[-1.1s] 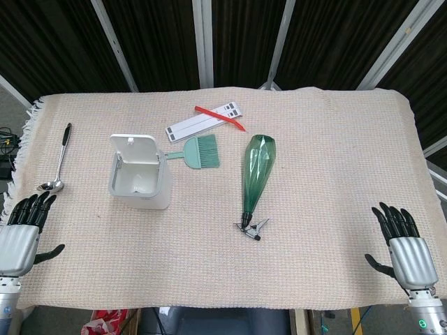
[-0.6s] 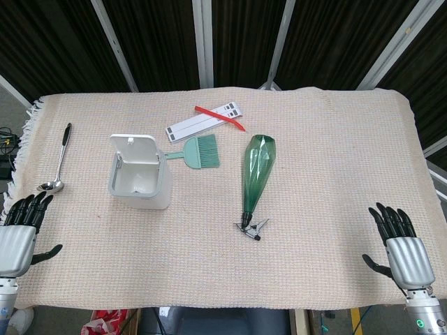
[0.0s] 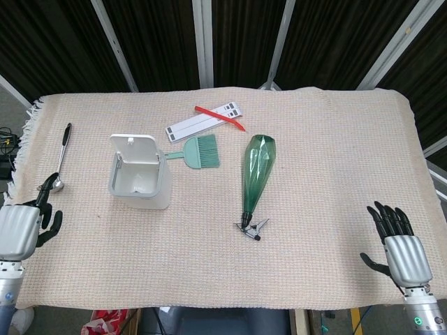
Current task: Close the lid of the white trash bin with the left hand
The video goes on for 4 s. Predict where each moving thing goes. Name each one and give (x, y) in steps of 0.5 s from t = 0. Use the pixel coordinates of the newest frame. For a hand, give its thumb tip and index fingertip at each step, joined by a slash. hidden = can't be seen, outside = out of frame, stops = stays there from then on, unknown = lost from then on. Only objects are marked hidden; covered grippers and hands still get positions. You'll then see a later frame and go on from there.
white trash bin with hinged lid: (140, 172) (140, 172) (140, 172) (140, 172) (140, 175) (141, 179) stops
left robot hand: (59, 211)/(57, 174) (71, 176)/(77, 140) (99, 151)/(106, 121) (127, 151)/(136, 130) (128, 159)/(138, 139) (124, 176)/(136, 158) (117, 194)/(131, 177) stops

